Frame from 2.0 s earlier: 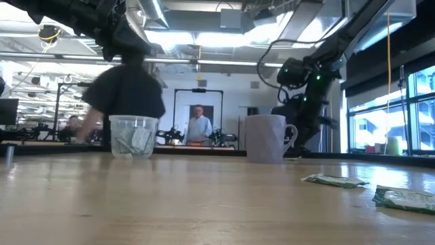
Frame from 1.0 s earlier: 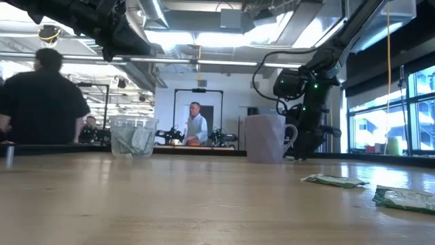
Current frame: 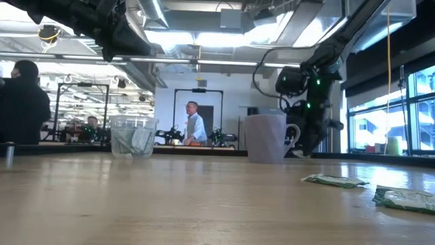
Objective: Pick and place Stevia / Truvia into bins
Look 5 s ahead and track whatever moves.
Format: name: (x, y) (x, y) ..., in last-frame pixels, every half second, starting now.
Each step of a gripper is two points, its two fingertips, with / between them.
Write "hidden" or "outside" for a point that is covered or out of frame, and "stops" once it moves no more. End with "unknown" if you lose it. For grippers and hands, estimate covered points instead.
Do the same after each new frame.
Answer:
green and white sweetener packet: (298, 154) (277, 112) (245, 81) (226, 73) (217, 72) (213, 70) (200, 71) (186, 72) (168, 92) (149, 118) (141, 131)
robot's left gripper: (150, 54)/(150, 51) (151, 62)/(153, 58) (185, 65)/(186, 60) (200, 75)/(202, 71) (207, 73)/(209, 69) (208, 66)/(210, 62) (209, 64)/(209, 64) (196, 63)/(196, 62) (149, 88)/(149, 88) (144, 108)/(144, 108) (141, 120)/(142, 120)
robot's right gripper: (304, 154)/(305, 154) (290, 113)/(290, 113) (244, 76)/(244, 76) (232, 76)/(232, 76) (224, 75)/(224, 75) (223, 73)/(223, 73) (218, 73)/(218, 72) (231, 73)/(235, 68) stops

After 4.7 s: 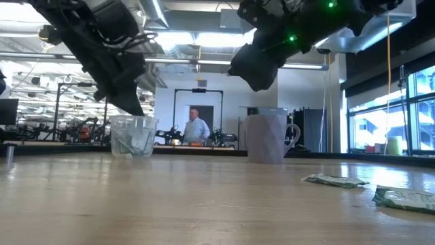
green and white sweetener packet: (141, 128) (141, 133) stops
green and white sweetener packet: (335, 181) (335, 181) (335, 181) (335, 181) (334, 180) (327, 176) (284, 115) (245, 67) (225, 52) (221, 42) (221, 43)
robot's left gripper: (142, 117)/(142, 117) (142, 111)/(144, 111) (149, 83)/(151, 81) (159, 70)/(161, 67) (160, 79)/(162, 77) (160, 80)/(162, 77) (164, 73)/(166, 70) (191, 67)/(192, 59) (208, 57)/(210, 44) (209, 51)/(212, 36) (221, 54)/(224, 39)
robot's right gripper: (231, 71)/(236, 65) (231, 71)/(236, 65) (247, 89)/(247, 90) (306, 118)/(297, 122) (316, 167)/(307, 165) (315, 184)/(312, 183) (279, 118)/(279, 118) (228, 43)/(228, 43) (224, 47)/(224, 47) (220, 38)/(220, 38) (219, 36)/(220, 36)

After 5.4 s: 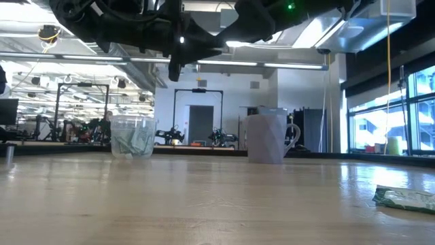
green and white sweetener packet: (222, 45) (222, 50) (188, 73) (164, 95) (148, 109) (145, 112) (143, 117) (141, 129) (141, 135) stops
robot's left gripper: (222, 51)/(223, 45) (222, 49)/(223, 48) (190, 75)/(190, 74) (153, 95)/(154, 94) (151, 109)/(151, 109) (146, 112)/(147, 112) (144, 119)/(144, 118) (142, 126)/(144, 126) (147, 96)/(150, 95) (165, 65)/(165, 62) (167, 62)/(167, 58)
robot's right gripper: (220, 37)/(220, 37) (224, 39)/(227, 37) (234, 25)/(239, 21) (236, 29)/(241, 25) (237, 32)/(242, 28) (237, 33)/(242, 29) (237, 33)/(242, 30) (238, 36)/(243, 32) (238, 39)/(243, 38) (310, 65)/(297, 82) (362, 137)/(340, 142)

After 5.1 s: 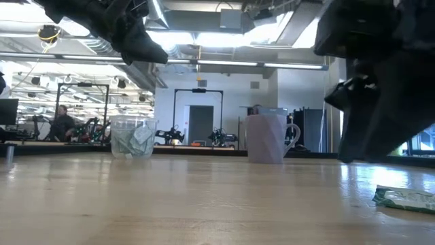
green and white sweetener packet: (406, 199) (404, 199) (398, 197) (398, 195) (381, 193) (385, 191) (378, 184) (364, 174) (324, 136) (252, 79) (211, 61)
robot's left gripper: (167, 62)/(167, 58) (167, 62)/(167, 59) (167, 62)/(167, 59) (167, 62)/(167, 59) (167, 62)/(167, 59) (167, 62)/(167, 59) (166, 62)/(167, 59) (166, 62)/(167, 59) (167, 62)/(167, 58) (180, 57)/(178, 50) (199, 72)/(198, 62)
robot's right gripper: (369, 150)/(345, 152) (399, 188)/(376, 184) (391, 187)/(379, 185) (384, 182)/(375, 181) (361, 169)/(354, 168) (349, 154)/(343, 153) (359, 181)/(352, 179) (358, 180)/(358, 180) (331, 113)/(331, 113) (246, 50)/(246, 50) (215, 44)/(215, 44)

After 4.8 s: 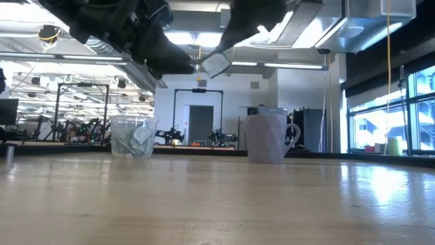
green and white sweetener packet: (214, 64) (206, 57) (200, 56) (189, 57) (170, 57) (154, 72) (146, 90) (145, 109) (141, 114) (140, 115) (138, 117)
robot's left gripper: (193, 70)/(190, 61) (205, 61)/(204, 51) (206, 53)/(206, 53) (194, 67)/(194, 67) (169, 47)/(169, 47) (142, 61)/(142, 61) (152, 93)/(152, 92) (150, 111)/(150, 111) (143, 116)/(143, 116) stops
robot's right gripper: (223, 48)/(223, 48) (211, 39)/(211, 39) (209, 39)/(210, 39) (229, 38)/(230, 34) (266, 46)/(266, 45) (286, 58)/(286, 58) stops

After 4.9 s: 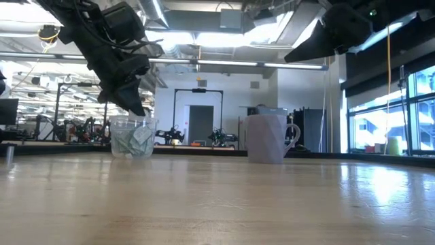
green and white sweetener packet: (139, 115) (136, 126) (135, 130) stops
robot's left gripper: (142, 117)/(143, 117) (141, 124)/(141, 123) (140, 119)/(143, 118) (142, 71)/(144, 69) (131, 46)/(132, 43) (117, 50)/(118, 47) (120, 59)/(120, 57) (122, 70)/(122, 68) (123, 75)/(123, 73) stops
robot's right gripper: (286, 59)/(286, 59) (286, 59)/(286, 59) (286, 59)/(286, 59) (297, 62)/(296, 63) (316, 62)/(314, 66) (331, 65)/(328, 71) (339, 63)/(336, 69) stops

